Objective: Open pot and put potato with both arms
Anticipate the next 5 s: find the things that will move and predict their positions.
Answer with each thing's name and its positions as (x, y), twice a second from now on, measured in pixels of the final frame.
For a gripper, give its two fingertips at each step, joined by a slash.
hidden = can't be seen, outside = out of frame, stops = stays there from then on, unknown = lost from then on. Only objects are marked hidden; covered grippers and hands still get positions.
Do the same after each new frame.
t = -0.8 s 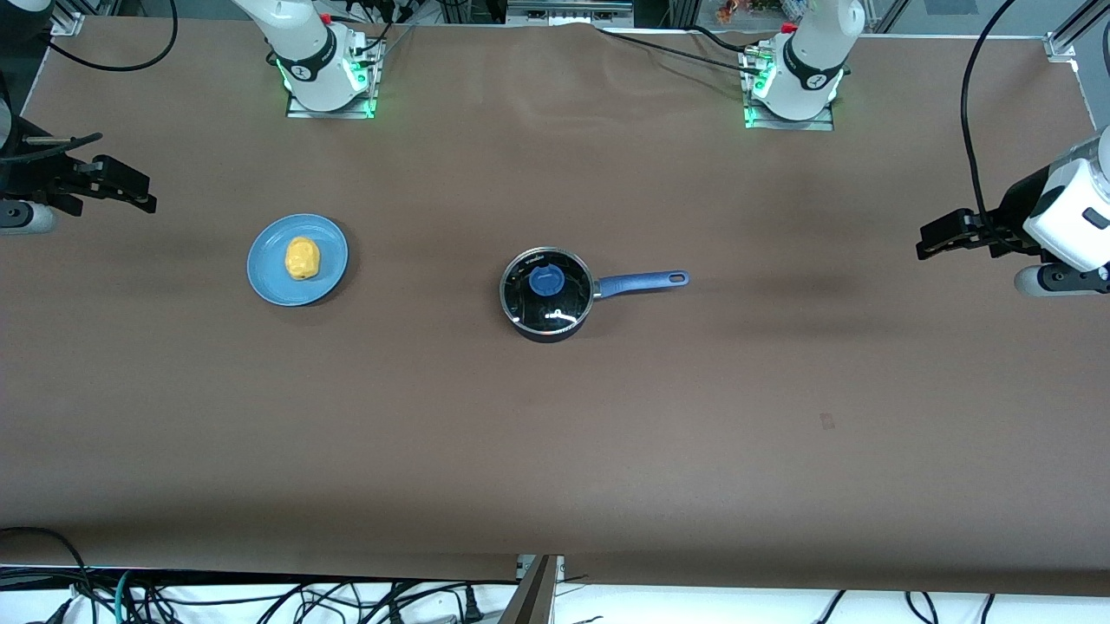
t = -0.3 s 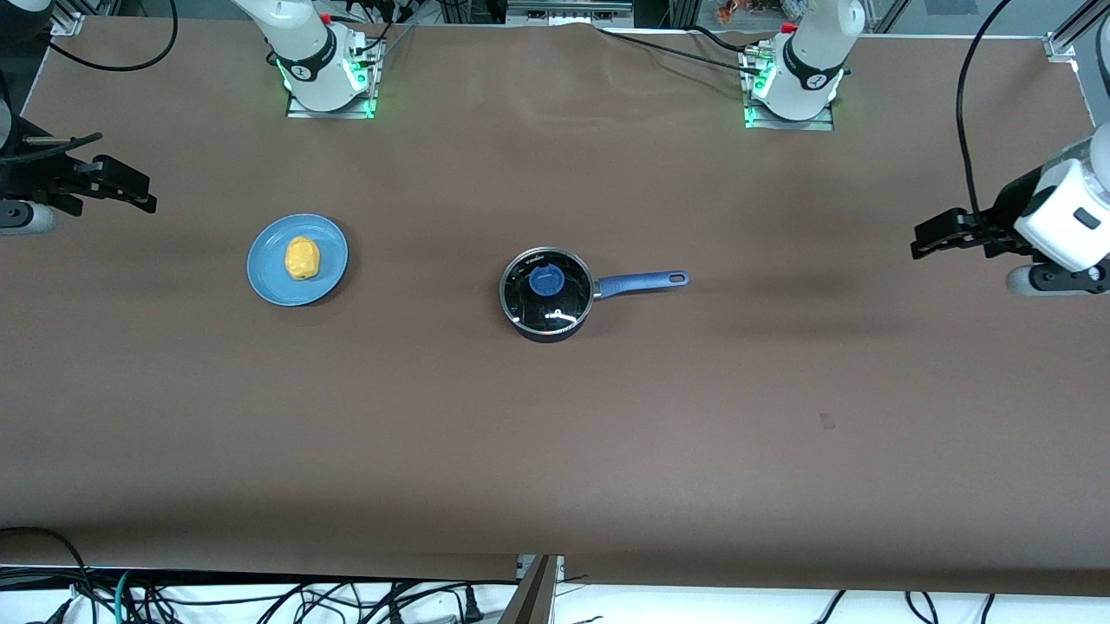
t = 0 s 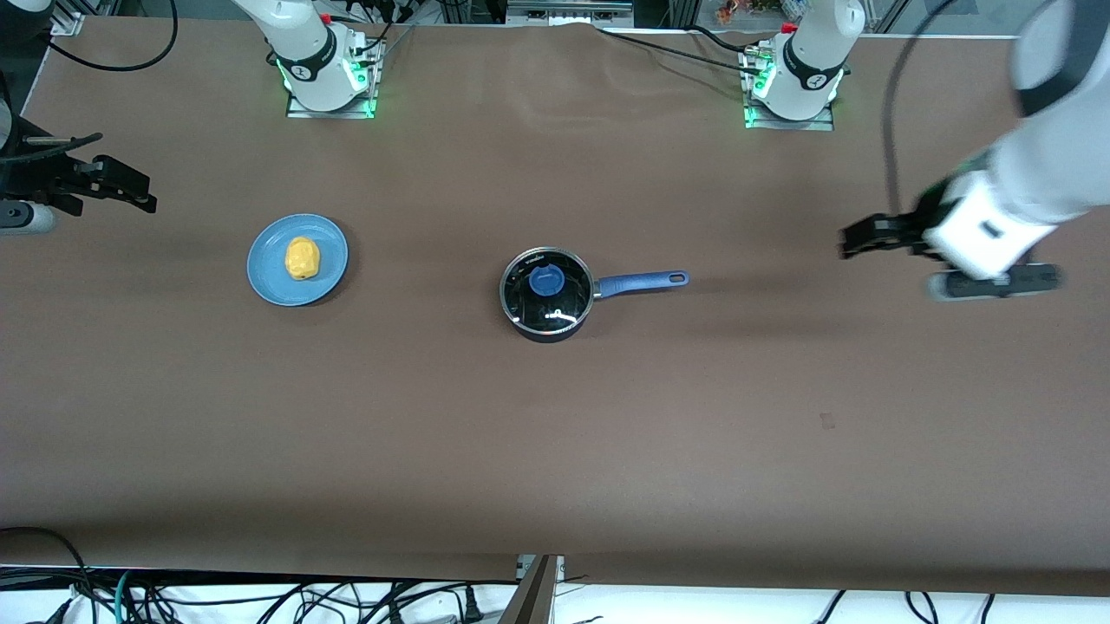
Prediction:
glass lid with blue knob: (546, 289) (546, 289) (546, 289) (546, 289) (546, 289) (546, 289) (595, 311) (705, 353) (795, 358) (856, 361) (857, 362)
robot's left gripper: (838, 252)/(901, 247) (616, 280)/(670, 263) (524, 280)/(573, 267) (513, 288)/(561, 279) (516, 290)/(564, 283) (528, 290)/(557, 286) (550, 292)/(573, 290) (722, 361)/(747, 365) (837, 370)/(860, 374) (845, 361)/(867, 362) (849, 359)/(891, 362)
robot's right gripper: (83, 209)/(151, 207) (84, 209)/(152, 206) (84, 209)/(152, 206) (84, 209)/(152, 206) (84, 209)/(152, 206) (84, 208)/(152, 206) (86, 209)/(153, 206) (134, 210)/(194, 207) (206, 248)/(258, 244) (248, 256)/(294, 252) (272, 264)/(314, 260)

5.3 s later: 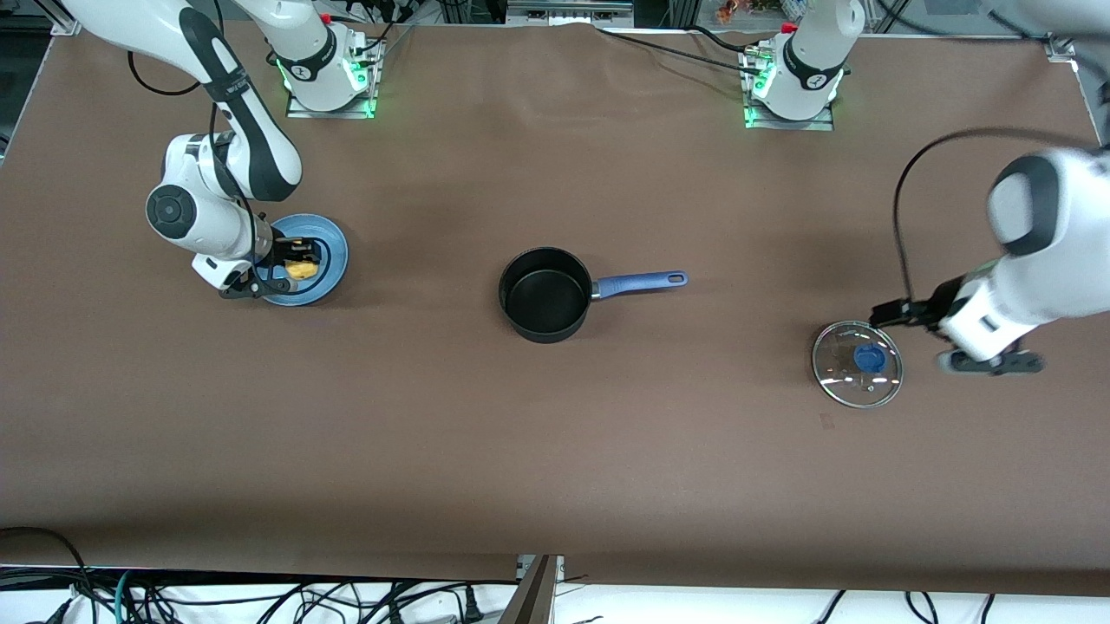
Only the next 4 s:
yellow potato: (302, 258) (301, 254) (371, 256) (475, 271) (547, 288) stops
robot's left gripper: (874, 322)/(926, 323) (950, 258)/(1016, 257) (946, 248)/(1013, 246) (941, 249)/(1008, 245) stops
robot's right gripper: (285, 263)/(313, 260) (279, 259)/(309, 256) (351, 255)/(383, 260) (481, 277)/(508, 292) (533, 286)/(557, 301) (529, 286)/(553, 301) (522, 286)/(560, 308) (467, 275)/(512, 300) (322, 269)/(379, 287)

